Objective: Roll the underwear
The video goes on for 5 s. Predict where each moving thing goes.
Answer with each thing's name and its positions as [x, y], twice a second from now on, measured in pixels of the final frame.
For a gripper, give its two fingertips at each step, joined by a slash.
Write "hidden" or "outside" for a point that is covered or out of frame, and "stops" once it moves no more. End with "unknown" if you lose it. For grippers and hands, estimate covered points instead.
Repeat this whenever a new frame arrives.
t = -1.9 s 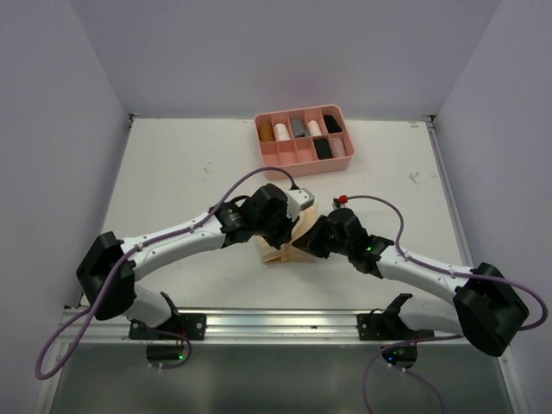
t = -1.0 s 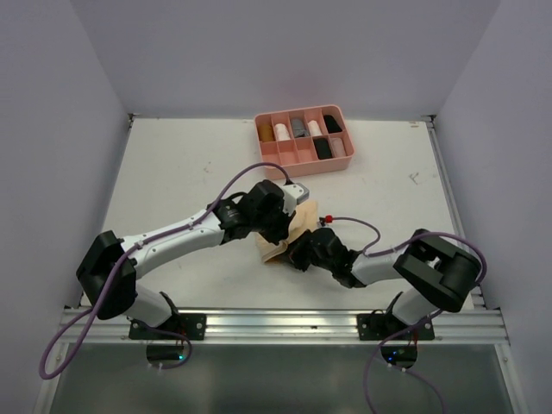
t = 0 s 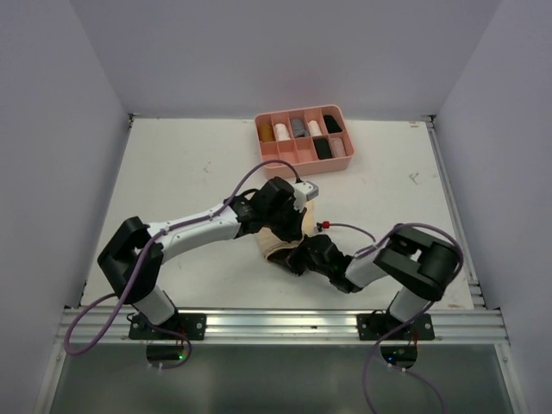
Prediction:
beige underwear: [285, 230] [295, 229] [298, 230] [299, 229] [300, 229] [298, 227] [293, 222] [290, 216] [291, 217] [273, 231] [272, 234]
robot's left gripper: [301, 237]/[301, 237] [302, 235]/[302, 235] [301, 237]/[301, 237] [305, 233]/[305, 233] [311, 233]/[311, 233] [322, 231]/[323, 232] [311, 225]/[330, 239] [278, 200]/[285, 206] [263, 219]/[269, 222] [262, 203]/[270, 212] [246, 192]/[257, 220]
robot's right gripper: [269, 256]/[269, 257] [297, 255]/[297, 255] [335, 246]/[335, 246] [324, 249]/[324, 249] [322, 250]/[322, 250] [320, 250]/[320, 250] [331, 240]/[332, 240] [329, 217]/[329, 217] [316, 220]/[316, 220] [276, 260]/[276, 260] [292, 221]/[296, 222]

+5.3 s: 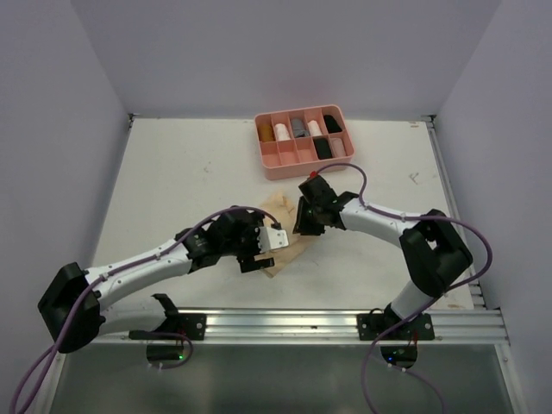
robot's left gripper: [257, 228]/[263, 259] [265, 236]/[269, 266] [270, 244]/[271, 274] [273, 238]/[275, 269] [273, 243]/[275, 272] [273, 243]/[275, 272] [272, 243]/[274, 273] [267, 247]/[268, 277] stops
robot's right gripper: [295, 231]/[301, 232] [293, 239]/[296, 239] [293, 240]/[293, 240] [292, 240]/[292, 240] [292, 238]/[294, 239] [300, 231]/[305, 233] [300, 234]/[302, 235] [301, 230]/[301, 230] [302, 227]/[307, 229] [299, 234]/[302, 235] [298, 236]/[298, 236]

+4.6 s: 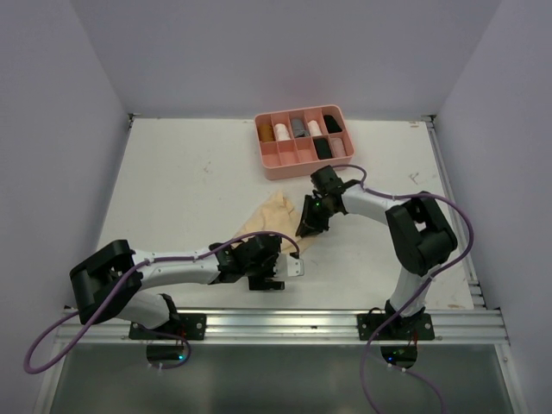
beige underwear: [277, 229] [277, 229] [277, 229] [283, 230] [289, 234] stops
robot's left gripper: [266, 248]/[268, 278] [266, 247]/[268, 277] [266, 247]/[267, 277] [266, 247]/[267, 277] [264, 248]/[266, 278] [259, 212]/[269, 241] [269, 238]/[274, 259] [267, 254]/[271, 269] [269, 262]/[269, 265] [275, 238]/[275, 238] [277, 225]/[277, 225]
robot's right gripper: [297, 234]/[300, 235] [298, 235]/[298, 235] [305, 229]/[305, 229] [314, 229]/[314, 229] [321, 241]/[321, 241] [318, 224]/[321, 225] [313, 212]/[313, 212] [295, 245]/[295, 245] [299, 258]/[299, 258] [299, 257]/[299, 257] [288, 246]/[288, 246]

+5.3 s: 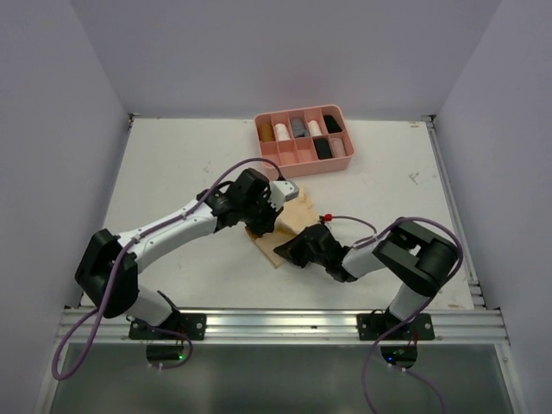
beige underwear: [286, 227] [292, 225] [297, 223] [301, 221] [302, 221] [302, 222] [302, 222] [303, 224] [305, 228] [312, 234] [318, 238]
robot's left gripper: [273, 229]/[273, 229] [276, 238]/[276, 238] [284, 231]/[284, 231] [284, 230]/[284, 230] [285, 231]/[285, 231] [285, 232]/[285, 232] [286, 231]/[286, 231] [300, 238]/[300, 238] [313, 248]/[313, 248] stops
robot's right gripper: [276, 249]/[276, 249] [295, 233]/[295, 233] [287, 251]/[287, 251] [271, 243]/[271, 243] [270, 245]/[270, 245] [277, 242]/[277, 242] [278, 251]/[278, 251] [270, 248]/[270, 248] [272, 251]/[272, 251] [289, 260]/[289, 260] [304, 260]/[304, 260]

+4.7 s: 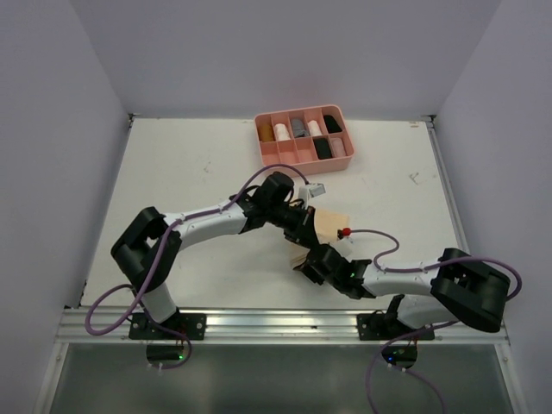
beige underwear: [317, 237] [319, 239] [321, 240] [321, 241] [320, 239] [320, 239] [321, 239] [318, 239] [312, 237] [303, 230] [293, 224]
robot's left gripper: [320, 249]/[320, 249] [315, 247]/[315, 247] [321, 247]/[321, 247] [324, 249]/[324, 249] [330, 250]/[330, 250] [339, 258]/[339, 258] [341, 259]/[341, 259] [335, 260]/[342, 264] [322, 261]/[332, 269] [317, 262]/[326, 274] [298, 256]/[305, 270]
robot's right gripper: [296, 263]/[296, 263] [313, 260]/[313, 260] [347, 267]/[347, 267] [355, 274]/[355, 274] [345, 270]/[345, 270] [345, 270]/[345, 270] [345, 270]/[345, 270] [346, 269]/[346, 269] [347, 263]/[347, 263] [330, 254]/[330, 254] [321, 243]/[321, 243]

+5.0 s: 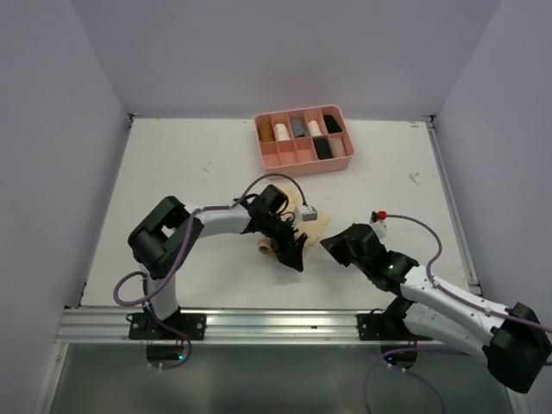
beige underwear: [292, 223] [289, 223] [286, 222] [283, 220] [282, 219] [285, 220] [291, 223] [291, 223] [293, 226] [289, 227] [285, 227]
robot's left gripper: [296, 256]/[302, 269] [272, 259]/[268, 280] [264, 255]/[255, 277] [263, 254]/[255, 276] [263, 254]/[255, 276] [264, 253]/[255, 275] [264, 250]/[256, 272] [264, 250]/[255, 272] [263, 249]/[254, 271] [253, 251]/[247, 270] [251, 248]/[247, 263]
robot's right gripper: [322, 241]/[323, 242] [315, 228]/[319, 231] [289, 226]/[292, 228] [287, 237]/[291, 240] [286, 239]/[290, 241] [296, 228]/[296, 228] [307, 236]/[307, 236] [311, 235]/[311, 235] [321, 251]/[321, 251] [316, 249]/[316, 249] [315, 249]/[315, 249]

